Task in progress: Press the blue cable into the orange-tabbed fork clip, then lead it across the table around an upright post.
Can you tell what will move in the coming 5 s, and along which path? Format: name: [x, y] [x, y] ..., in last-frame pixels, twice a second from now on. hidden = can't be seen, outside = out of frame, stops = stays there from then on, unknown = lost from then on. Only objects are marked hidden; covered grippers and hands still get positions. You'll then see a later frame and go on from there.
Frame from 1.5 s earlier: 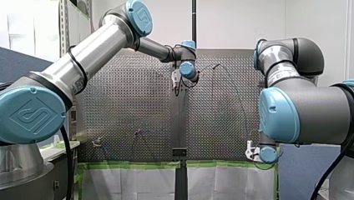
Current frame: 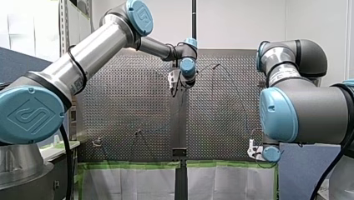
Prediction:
robot's left gripper: [191, 81] [193, 82] [193, 82] [192, 79] [195, 69] [197, 49] [204, 52] [208, 57] [205, 60] [200, 60] [199, 60]

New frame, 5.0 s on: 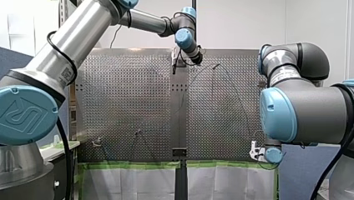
robot's left gripper: [199, 60] [199, 61] [197, 52] [193, 42] [189, 30] [181, 19] [181, 27] [179, 48] [174, 65] [166, 81] [160, 103]

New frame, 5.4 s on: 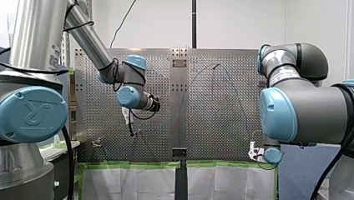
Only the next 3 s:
robot's left gripper: [157, 105] [156, 101] [152, 101] [148, 103] stops

